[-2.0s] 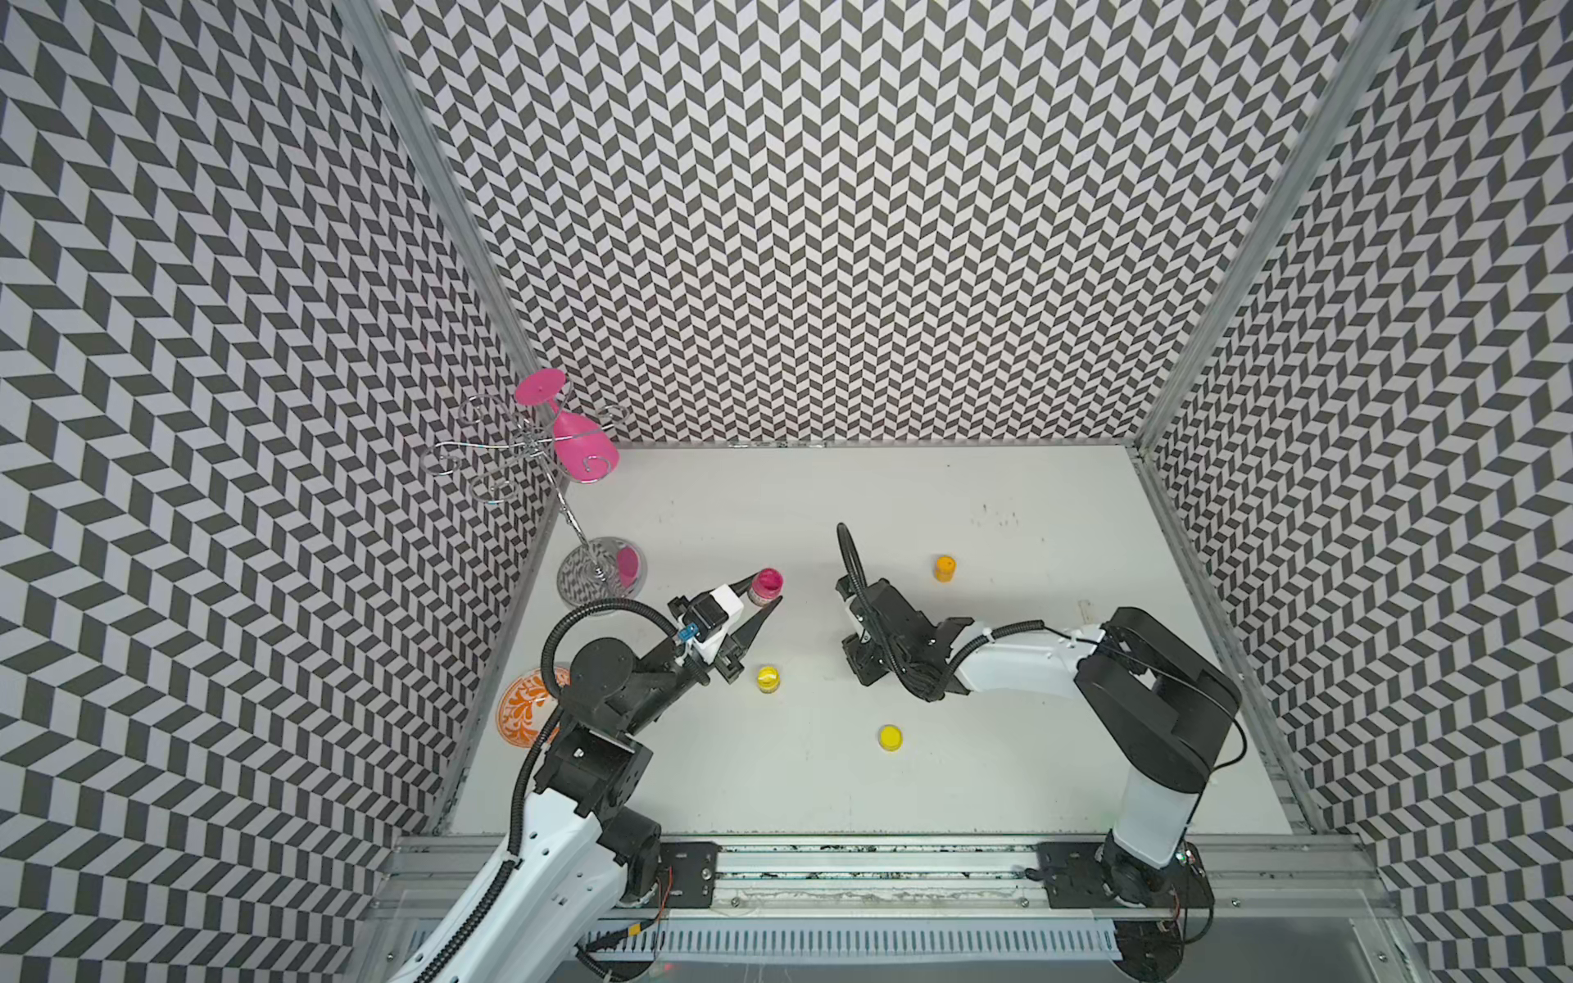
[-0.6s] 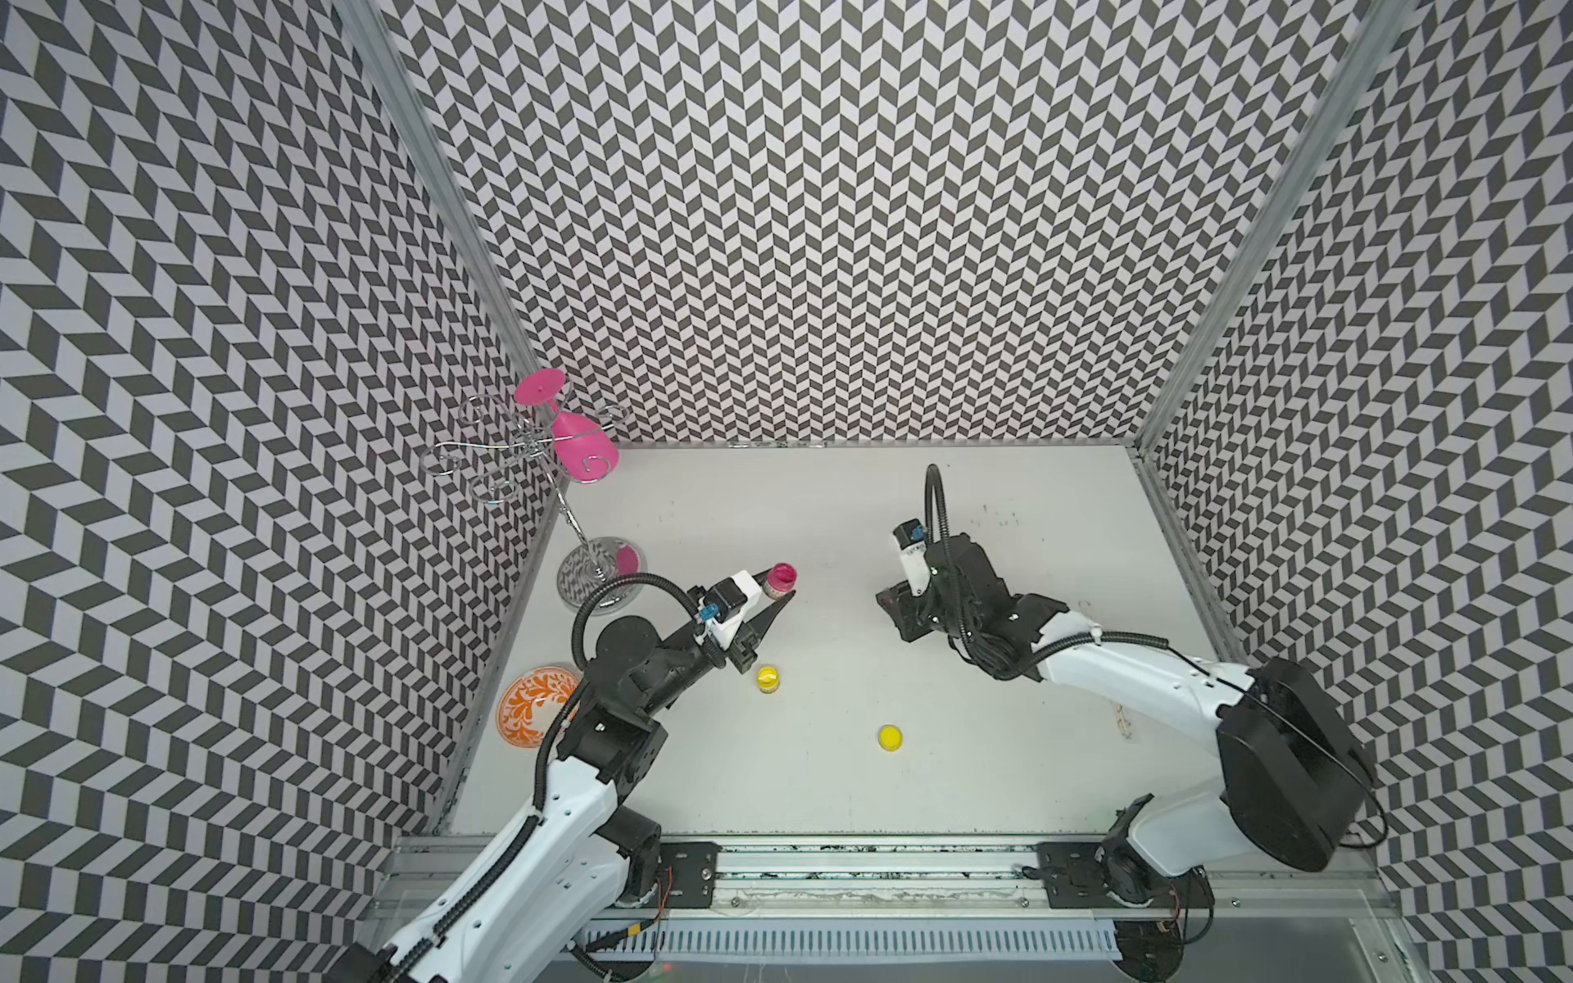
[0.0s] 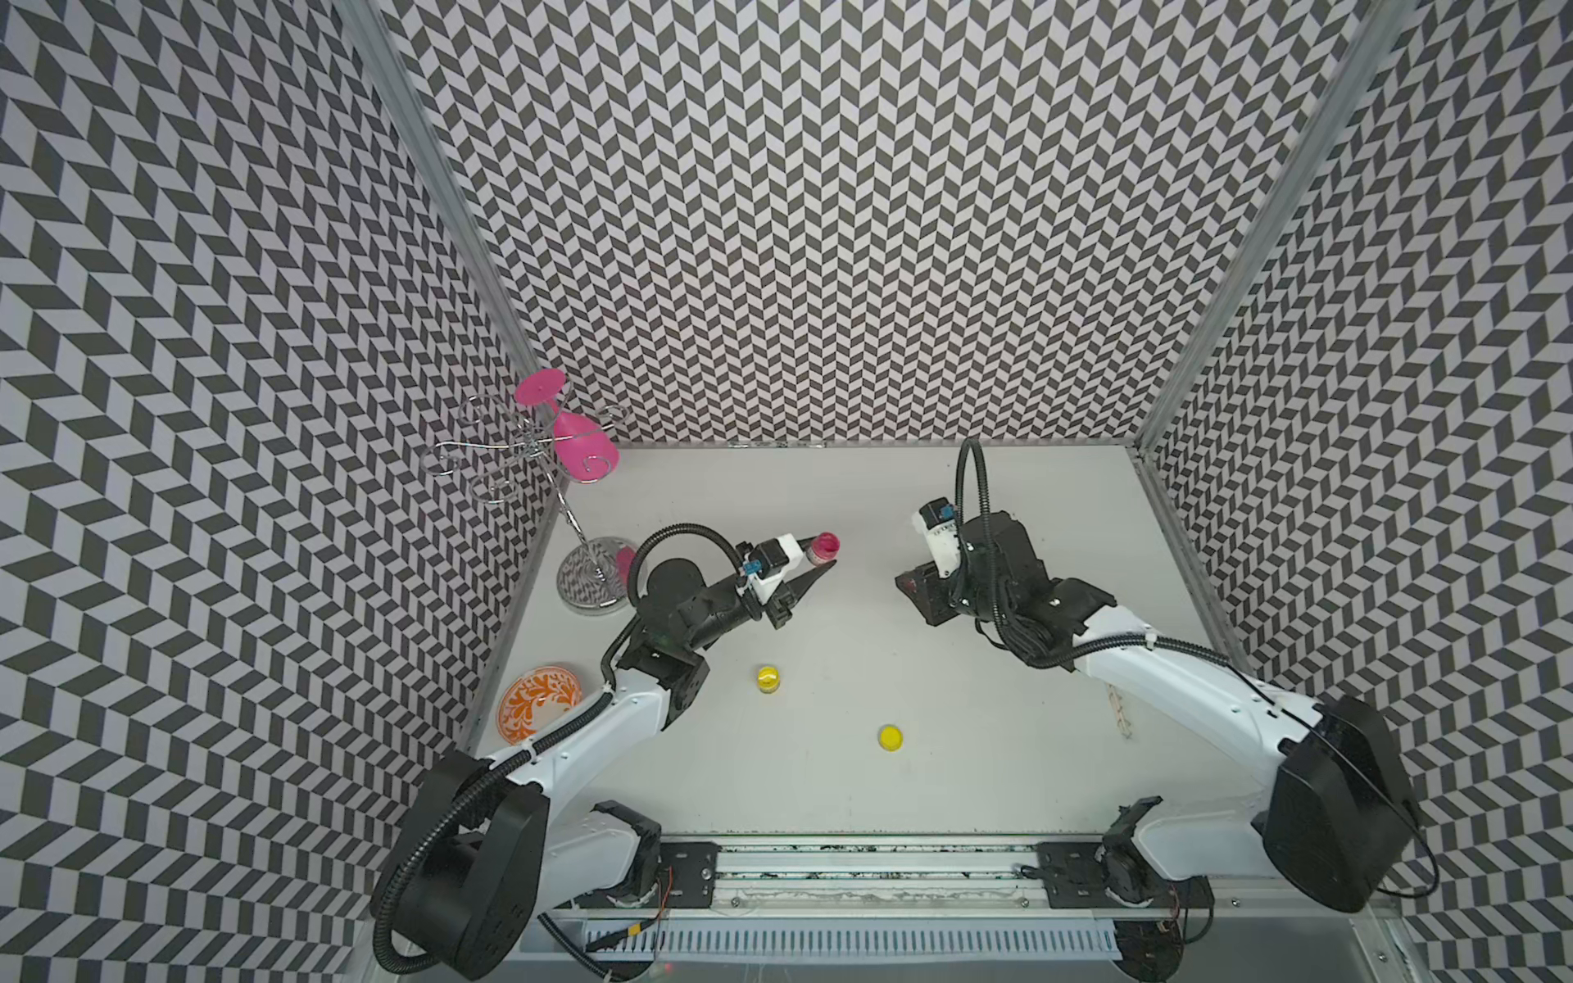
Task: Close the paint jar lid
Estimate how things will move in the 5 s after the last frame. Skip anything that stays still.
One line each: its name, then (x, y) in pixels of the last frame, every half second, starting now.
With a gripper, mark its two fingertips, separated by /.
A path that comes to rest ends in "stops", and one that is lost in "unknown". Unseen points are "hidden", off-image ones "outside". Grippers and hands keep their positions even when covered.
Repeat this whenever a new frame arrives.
pink paint jar: (823, 548) (846, 578) (852, 580) (853, 580) (853, 580) (850, 580) (843, 580) (836, 578) (833, 582) stops
clear jar lid: (907, 585) (903, 573) (886, 577) (871, 578) (858, 578) (855, 578) (850, 578) (843, 576) (839, 579) stops
left gripper: (814, 541)/(833, 563) (838, 568)/(851, 592) (844, 570)/(857, 592) (845, 570)/(858, 592) (845, 570)/(858, 592) (843, 570)/(855, 592) (836, 570)/(850, 592) (830, 568)/(845, 590) (827, 572)/(842, 594) stops
right gripper: (895, 575)/(904, 592) (896, 563)/(896, 578) (881, 567)/(876, 582) (868, 568)/(864, 582) (855, 568)/(853, 582) (853, 568)/(853, 582) (848, 565)/(845, 580) (841, 563)/(840, 578) (837, 567)/(835, 582) stops

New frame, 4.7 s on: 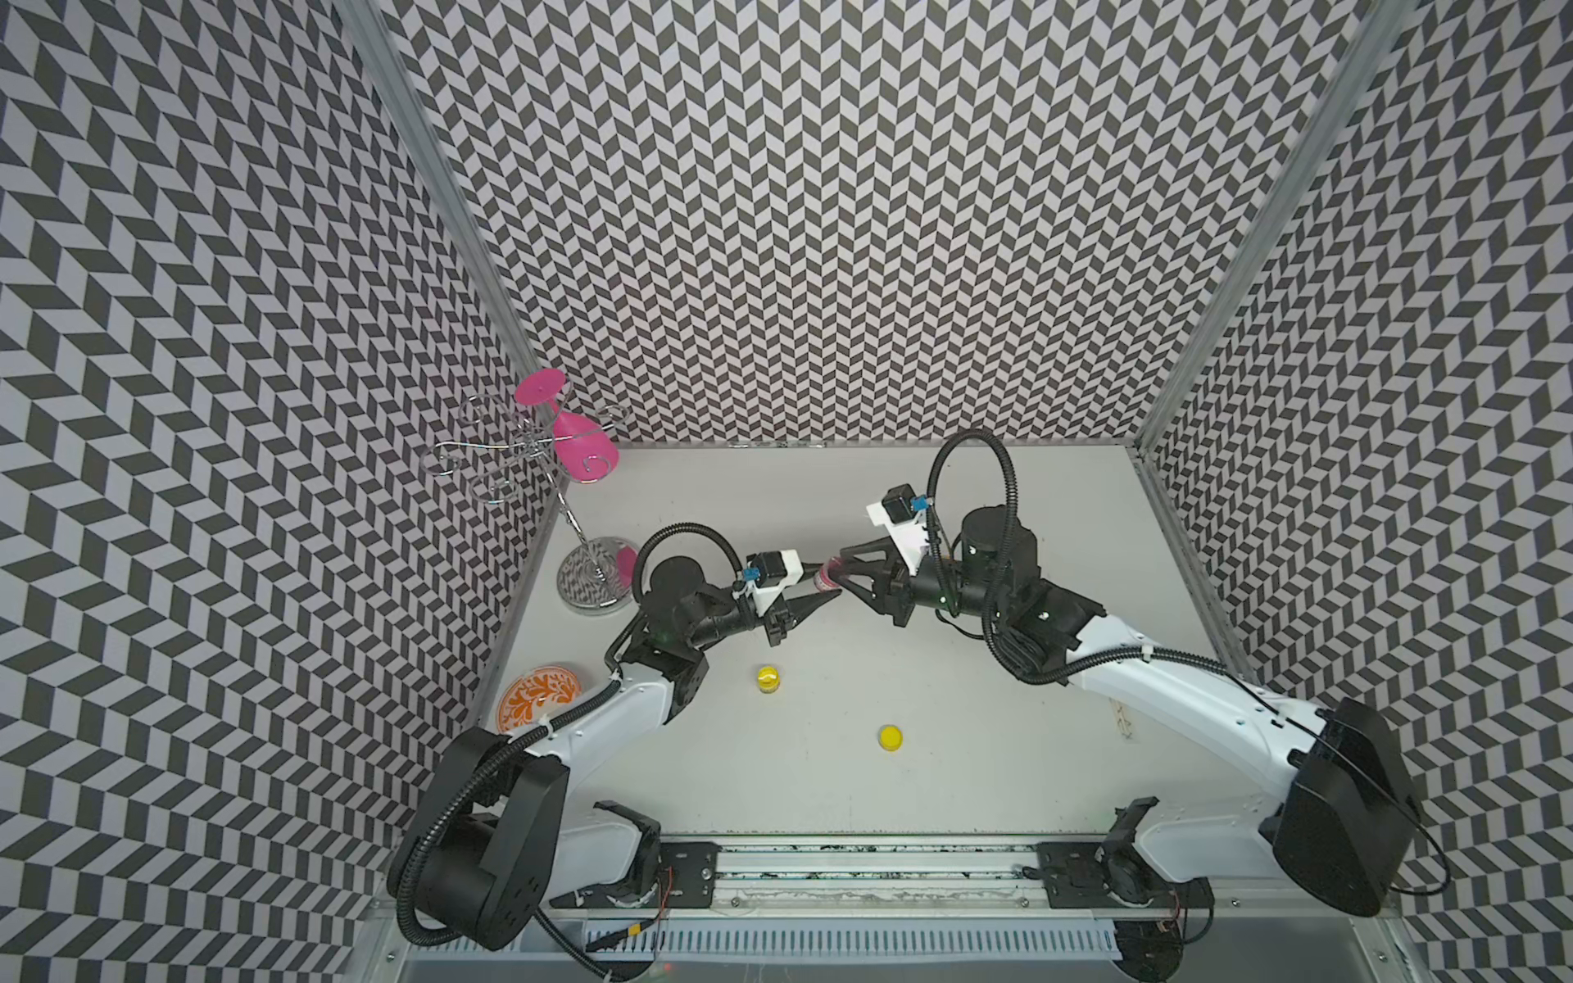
clear jar lid: (833, 575) (826, 573) (823, 570) (820, 561) (816, 548) (833, 551) (848, 570) (848, 569) (848, 568) (836, 562) (827, 550)
right gripper: (831, 563)/(831, 580) (827, 557)/(824, 578) (824, 554)/(819, 578) (823, 555)/(816, 583) (839, 601)/(821, 631) (880, 574)/(856, 608) (875, 539)/(857, 573) (865, 546)/(850, 575) (855, 552)/(844, 577) (841, 545)/(833, 572) (833, 533)/(824, 560)

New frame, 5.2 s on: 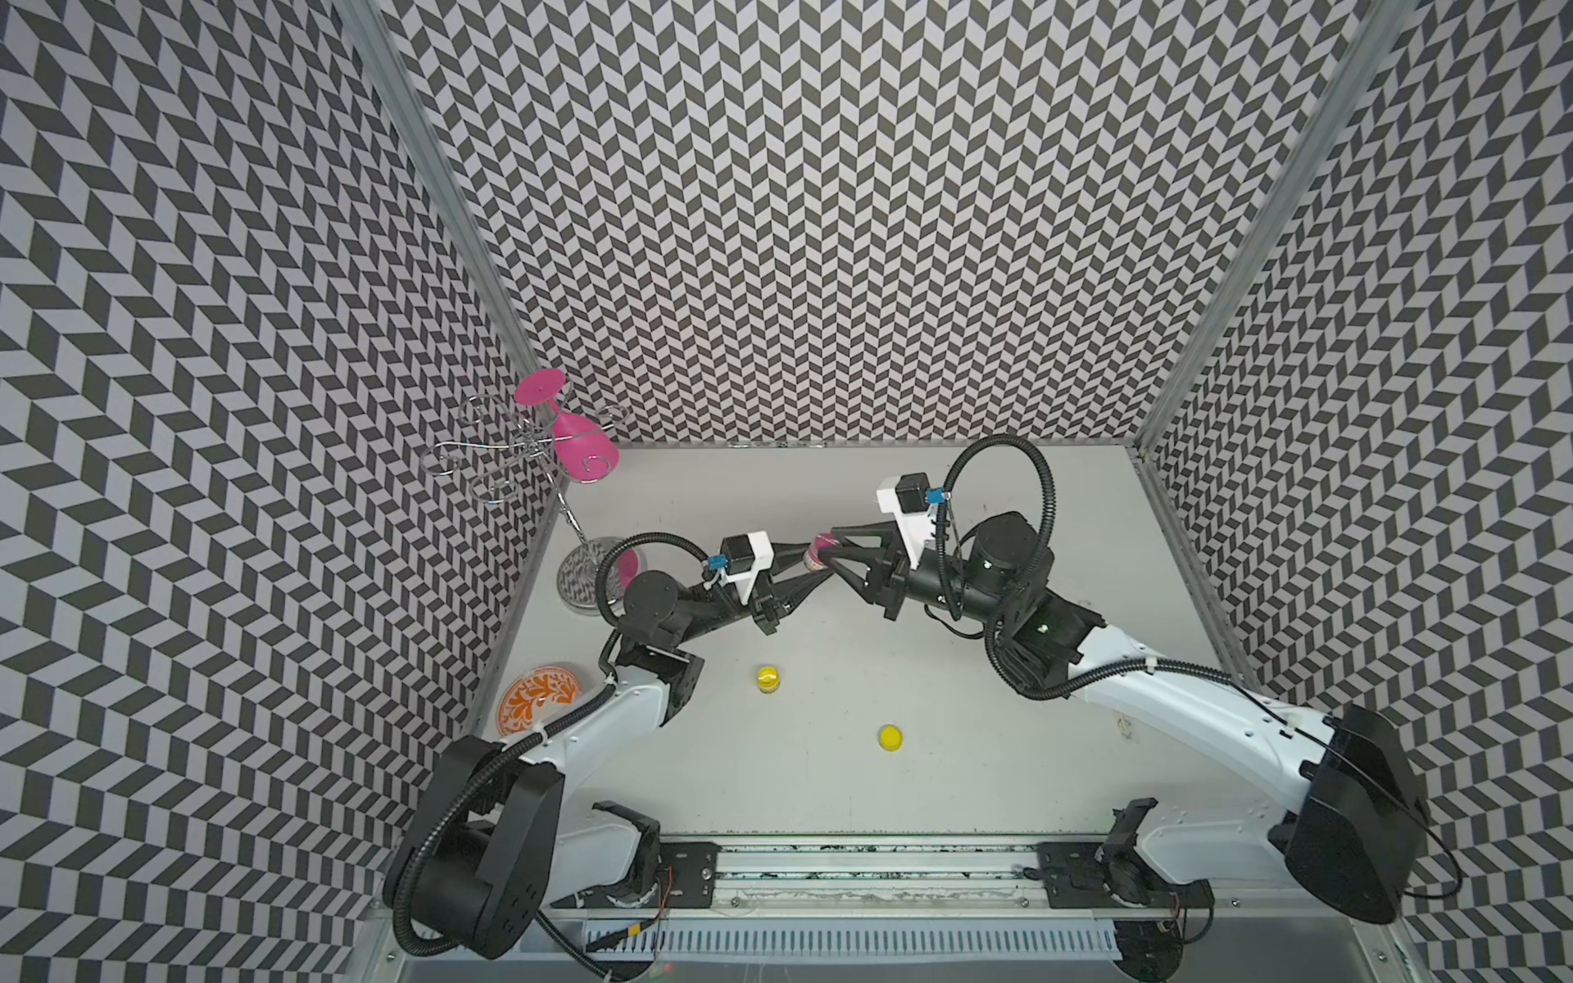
pink paint jar: (818, 550) (819, 515) (817, 505) (816, 512) (813, 522) (817, 541) (832, 574) (839, 587) (840, 586) (834, 576) (832, 537)
clear jar lid: (823, 546) (822, 510) (820, 500) (820, 507) (817, 517) (823, 537) (839, 571) (847, 585) (847, 584) (841, 573) (836, 532)
left gripper: (811, 546)/(828, 570) (809, 513)/(826, 530) (808, 505)/(825, 519) (807, 510)/(825, 526) (803, 517)/(824, 538) (808, 533)/(828, 559) (826, 563)/(841, 593) (833, 575)/(845, 607) (833, 575)/(845, 607) (828, 567)/(843, 597) (823, 532)/(841, 556)
right gripper: (831, 528)/(821, 555) (833, 498)/(819, 521) (831, 493)/(817, 511) (854, 505)/(837, 522) (892, 523)/(867, 540) (900, 537)/(876, 560) (865, 545)/(854, 585) (844, 553)/(842, 596) (836, 560)/(836, 596) (830, 552)/(828, 584) (832, 510)/(822, 540)

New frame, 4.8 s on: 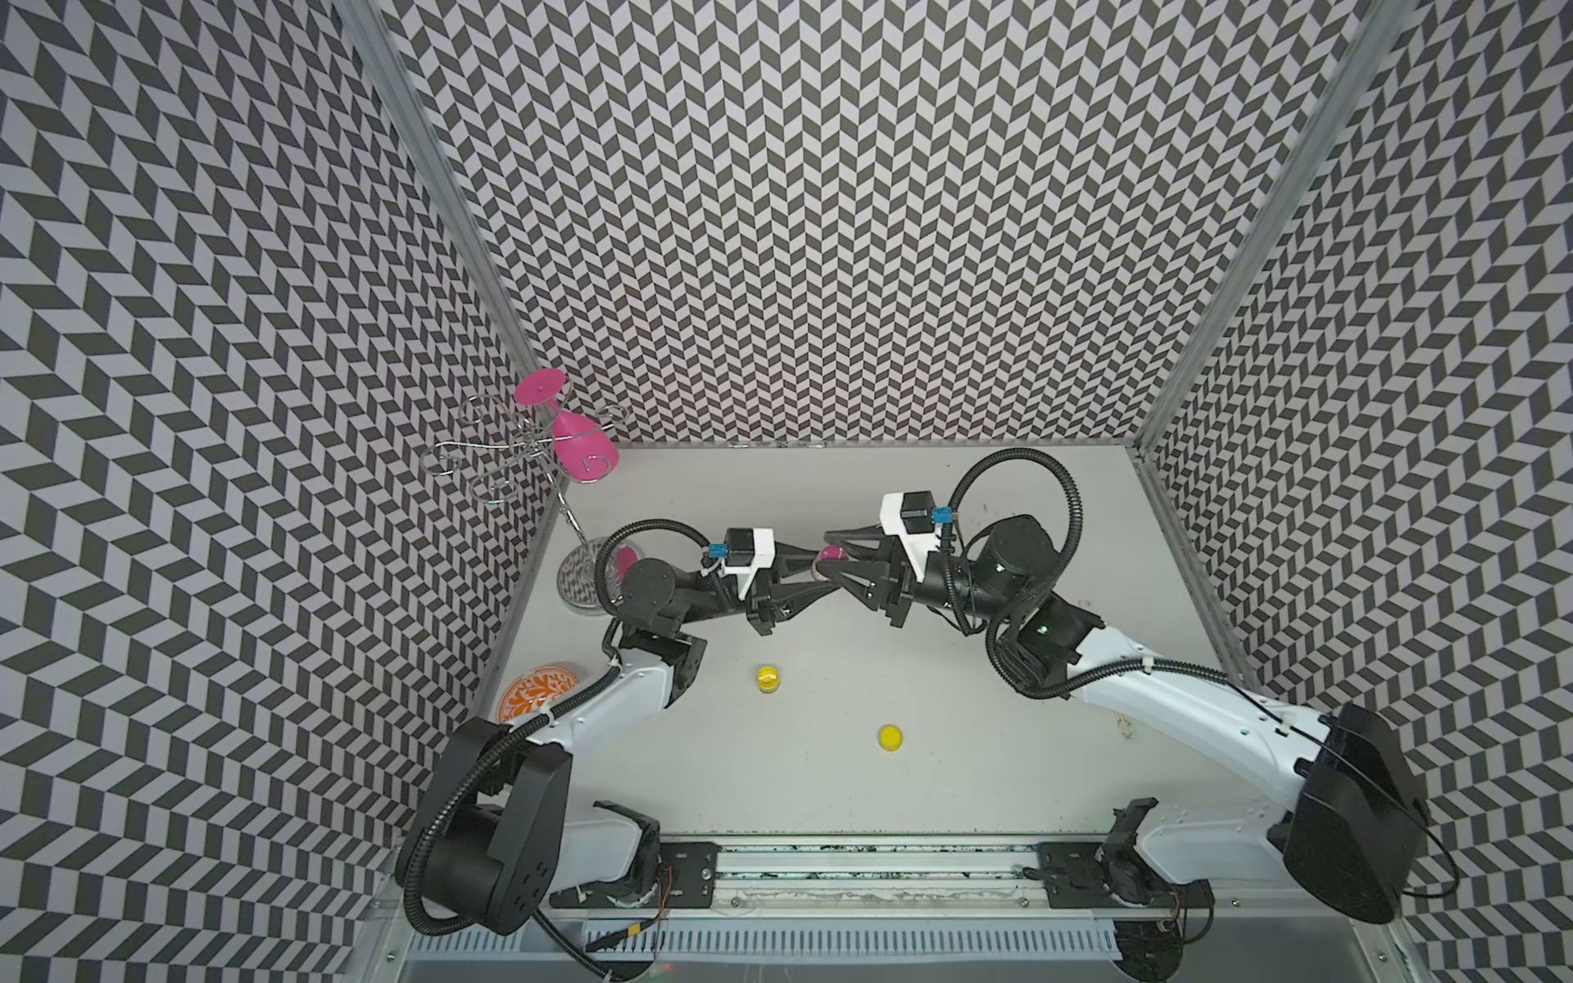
pink paint jar: (828, 563) (836, 499) (828, 494) (833, 513) (837, 532) (848, 570) (846, 566) (843, 561) (841, 527) (842, 501) (834, 504)
clear jar lid: (833, 558) (841, 494) (833, 489) (838, 508) (842, 527) (853, 568) (852, 562) (851, 557) (845, 522) (845, 496) (837, 499)
left gripper: (821, 555)/(838, 582) (825, 498)/(844, 517) (818, 493)/(838, 511) (822, 509)/(843, 530) (825, 525)/(847, 549) (841, 560)/(855, 590) (838, 557)/(853, 585) (836, 554)/(851, 581) (829, 522)/(848, 545) (830, 499)/(850, 513) (824, 502)/(844, 515)
right gripper: (826, 536)/(821, 568) (840, 472)/(823, 498) (851, 471)/(831, 494) (874, 497)/(851, 521) (897, 523)/(871, 548) (865, 531)/(850, 573) (856, 534)/(844, 569) (847, 538)/(837, 566) (846, 505)/(831, 531) (850, 481)/(833, 503) (858, 486)/(839, 505)

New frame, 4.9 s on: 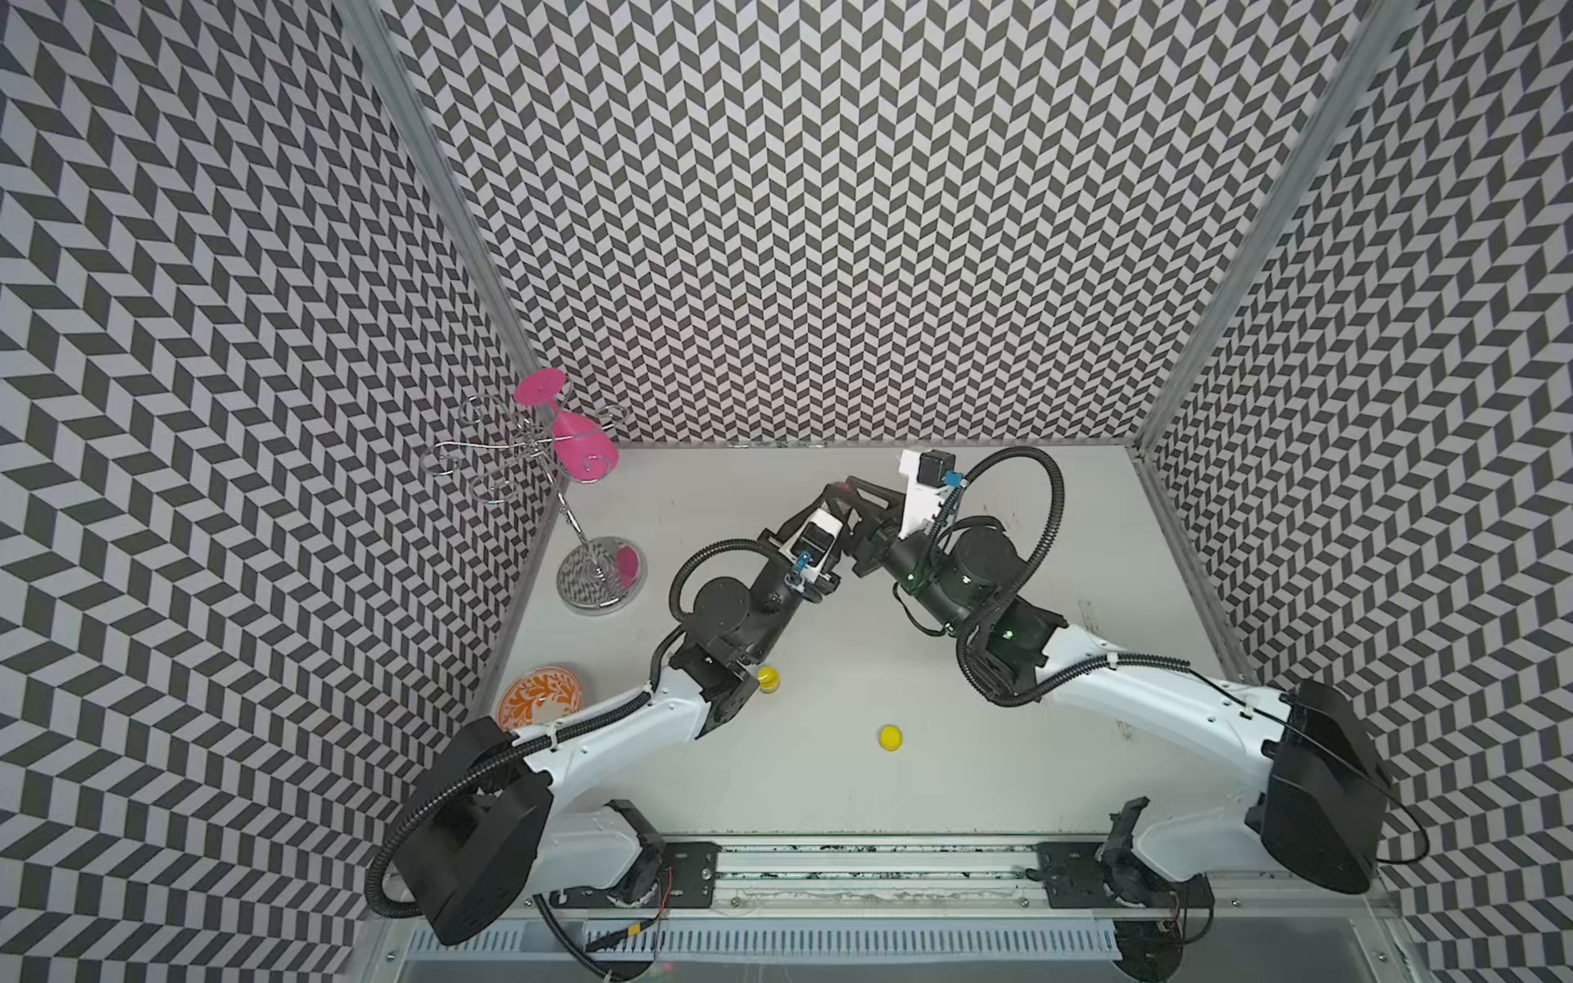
pink paint jar: (838, 501) (820, 517) (819, 547) (845, 600) (848, 602) (845, 600) (832, 580) (819, 559) (815, 547) stops
clear jar lid: (841, 496) (824, 512) (825, 543) (853, 597) (855, 600) (853, 597) (839, 576) (826, 555) (821, 542) stops
left gripper: (828, 499)/(848, 511) (808, 513)/(830, 530) (810, 539)/(829, 562) (843, 585)/(855, 617) (843, 587)/(855, 617) (841, 587)/(855, 617) (826, 568)/(842, 596) (812, 549)/(828, 574) (806, 537)/(825, 559) stops
right gripper: (848, 479)/(831, 499) (897, 511)/(871, 528) (910, 538)/(885, 563) (868, 555)/(860, 607) (848, 568)/(853, 612) (838, 578)/(843, 609) (827, 556)/(827, 588) (816, 535)/(812, 567) (818, 527)/(809, 555) (823, 522)/(810, 544) (850, 522)/(833, 542)

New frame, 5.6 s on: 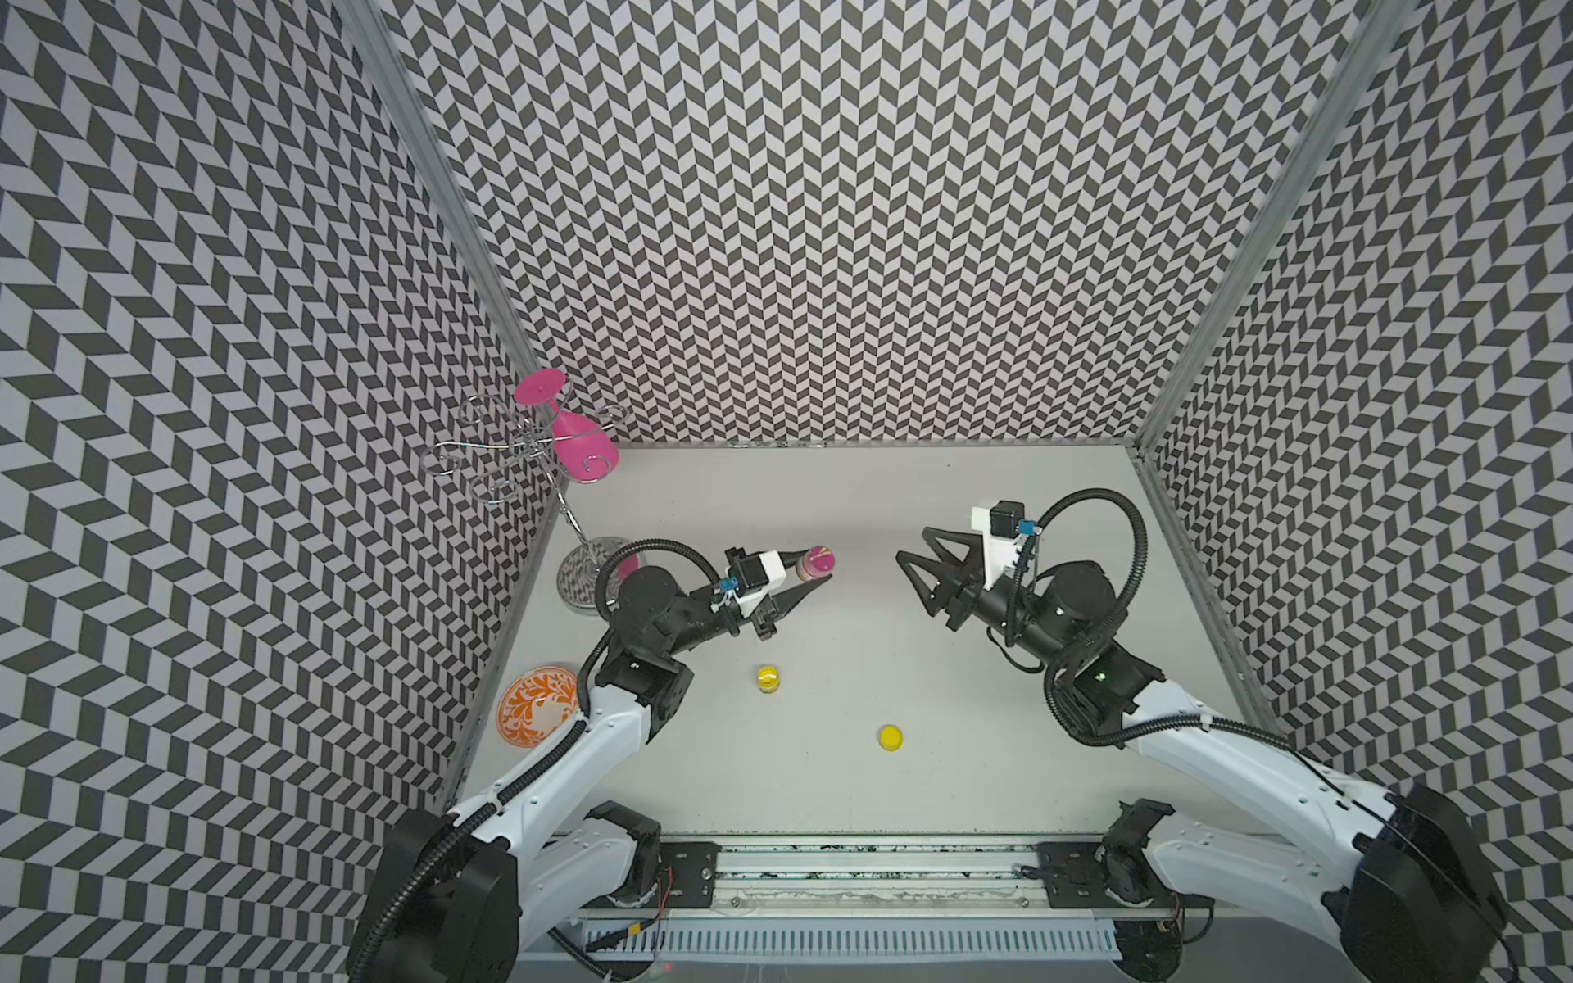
pink paint jar: (816, 563) (833, 614) (833, 617) (831, 615) (831, 613) (831, 609) (831, 598) stops
clear jar lid: (823, 560) (841, 614) (841, 617) (839, 615) (838, 613) (838, 607) (838, 596) stops
left gripper: (816, 548)/(828, 578) (828, 600)/(843, 634) (828, 602)/(843, 634) (828, 600)/(843, 632) (828, 600)/(843, 632) (826, 595)/(841, 628) (826, 586)/(841, 620) (826, 579)/(840, 614) stops
right gripper: (924, 531)/(897, 555) (858, 568)/(858, 619) (826, 590)/(831, 644) (822, 592)/(827, 633) (819, 592)/(823, 628) (818, 590)/(820, 622) (818, 578)/(818, 610) (820, 569)/(819, 602) (826, 563)/(821, 604) (833, 556)/(826, 603) (841, 550)/(836, 597)

